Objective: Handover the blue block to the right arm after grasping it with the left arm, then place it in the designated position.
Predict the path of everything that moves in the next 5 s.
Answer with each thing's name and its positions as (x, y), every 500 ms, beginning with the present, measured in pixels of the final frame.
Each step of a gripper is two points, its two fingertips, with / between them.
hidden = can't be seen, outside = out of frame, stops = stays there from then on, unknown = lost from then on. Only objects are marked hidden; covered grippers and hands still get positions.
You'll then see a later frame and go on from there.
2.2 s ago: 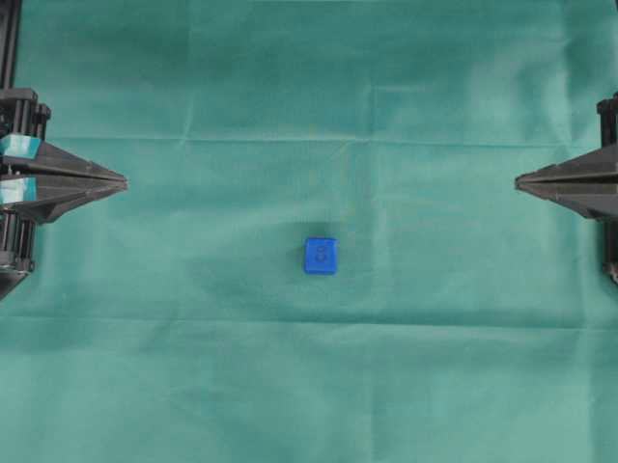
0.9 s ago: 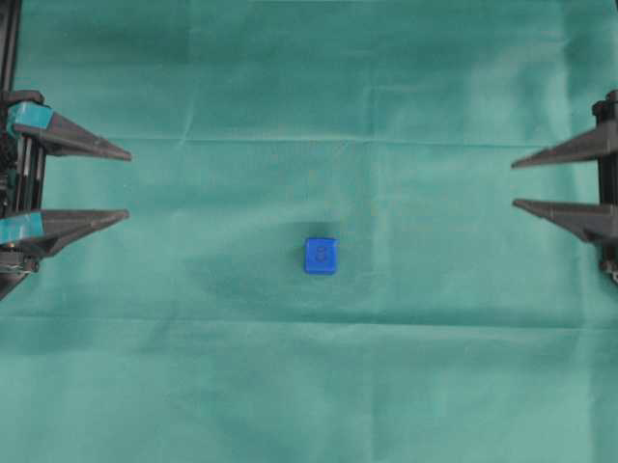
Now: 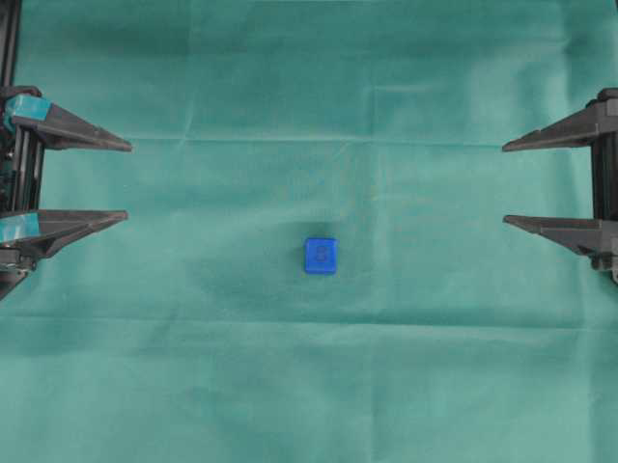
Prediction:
robot's left gripper: (130, 134)/(120, 227) (160, 129)/(151, 223) (296, 129)/(295, 223) (342, 135)/(344, 227) (360, 157)/(364, 243) (352, 176)/(356, 259) (353, 177)/(356, 260) (353, 177)/(355, 260) (351, 179)/(354, 261) (348, 196)/(352, 271) (348, 215)/(351, 283)
robot's right gripper: (516, 230)/(508, 144) (514, 230)/(506, 144) (511, 231)/(503, 146) (509, 232)/(501, 147) (507, 232)/(499, 148) (507, 232)/(499, 148) (505, 233)/(497, 149) (505, 233)/(497, 149) (505, 233)/(497, 149) (504, 234)/(497, 150) (500, 235)/(493, 152)

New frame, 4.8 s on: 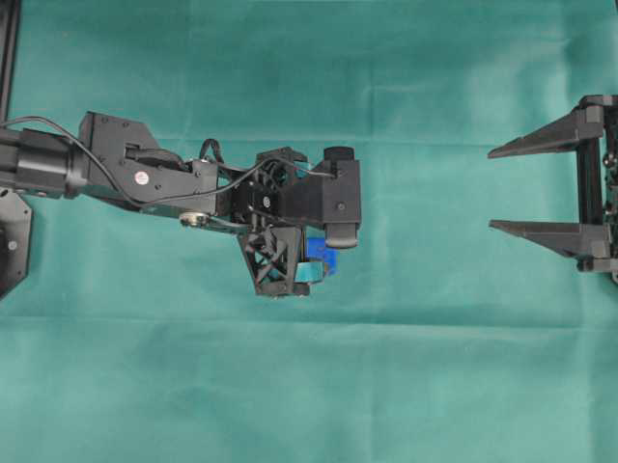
blue block: (321, 256) (321, 256) (321, 256) (321, 256) (320, 254) (321, 251) (323, 239) (323, 212) (317, 200) stops
robot's left gripper: (349, 209)/(352, 279) (347, 222)/(349, 288) (345, 230)/(347, 293) (346, 241)/(347, 282) (346, 246)/(347, 276) (346, 245)/(347, 275) (350, 226)/(351, 261) (350, 193)/(351, 234) (345, 184)/(345, 226) stops

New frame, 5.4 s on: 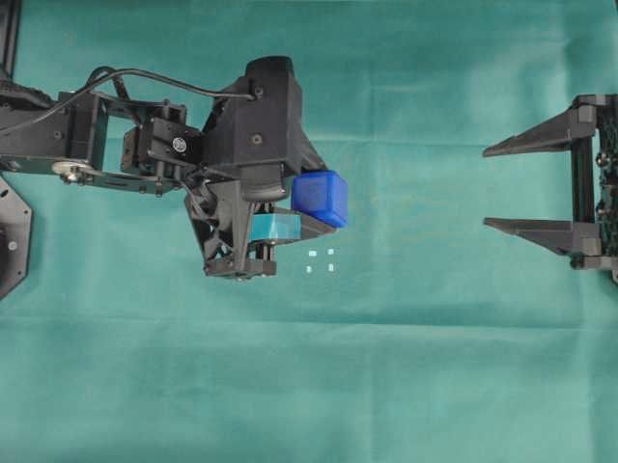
blue block: (320, 199) (301, 190) (294, 186) (294, 185) (294, 183) (294, 182) (294, 182) stops
robot's left gripper: (349, 182)/(350, 225) (332, 174)/(332, 217) (320, 168)/(319, 213) (320, 165)/(319, 210) (320, 164)/(319, 208) (320, 164)/(320, 208) (320, 163)/(320, 208) (320, 162)/(320, 206) stops
robot's right gripper: (494, 232)/(488, 150) (494, 232)/(488, 150) (495, 232)/(488, 149) (495, 232)/(489, 149) (494, 232)/(488, 148) (496, 228)/(496, 142) (494, 223)/(506, 162) (493, 223)/(507, 171) (492, 224)/(505, 172) (443, 229)/(445, 177) (362, 228)/(350, 176)

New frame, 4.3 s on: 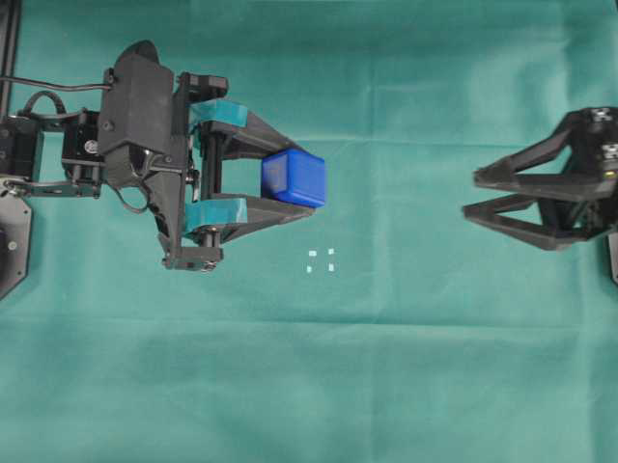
blue block: (294, 177) (293, 177) (293, 177) (293, 177) (294, 174) (294, 174) (293, 173) (293, 172) (297, 170) (311, 168) (339, 165)
robot's left gripper: (320, 159)/(320, 203) (320, 159)/(320, 203) (319, 159)/(319, 203) (319, 159)/(319, 203) (319, 156)/(319, 200) (318, 156)/(318, 199) (317, 158)/(317, 201) (317, 138)/(317, 228) (312, 131)/(311, 227) (286, 134)/(283, 229) (264, 132)/(261, 228)
robot's right gripper: (474, 229)/(483, 176) (393, 227)/(387, 174) (323, 227)/(306, 175) (289, 228)/(268, 176) (290, 212)/(272, 177) (291, 211)/(272, 175) (291, 212)/(272, 176) (290, 210)/(272, 174) (291, 211)/(272, 175) (315, 204)/(298, 167) (346, 201)/(331, 164)

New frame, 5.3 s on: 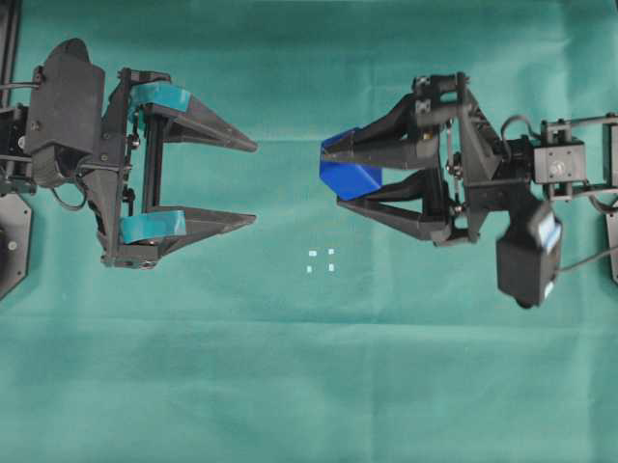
blue block: (351, 164) (350, 166) (353, 163) (353, 162) (353, 162) (353, 162) (356, 162) (374, 164) (385, 166) (383, 168) (368, 180)
robot's right gripper: (345, 206)/(332, 155) (339, 205)/(335, 141) (341, 201)/(339, 139) (341, 200)/(339, 138) (341, 200)/(339, 137) (341, 201)/(339, 138) (342, 200)/(340, 138) (357, 200)/(358, 142) (368, 200)/(372, 145) (368, 201)/(372, 145) (350, 213)/(353, 161)

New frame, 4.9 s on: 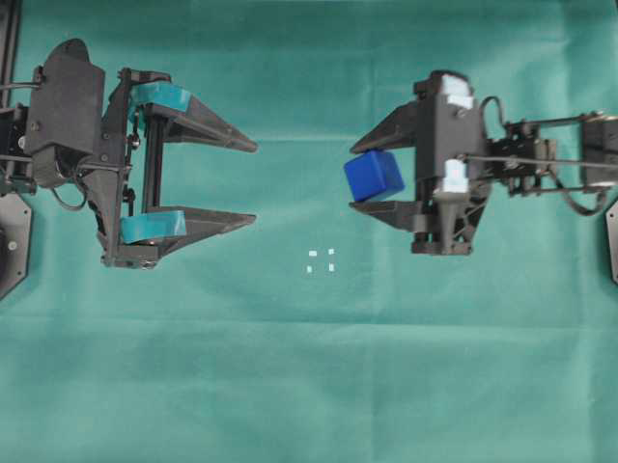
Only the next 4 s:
blue block: (374, 176) (344, 199) (326, 219) (315, 236) (306, 249) (305, 251) (304, 252) (313, 251) (327, 250)
robot's right gripper: (355, 210)/(359, 156) (325, 233)/(329, 185) (308, 257)/(311, 213) (296, 275)/(298, 232) (292, 280)/(294, 239) (291, 283)/(294, 241) (290, 283)/(294, 242) (286, 290)/(290, 235) (287, 288)/(291, 231)

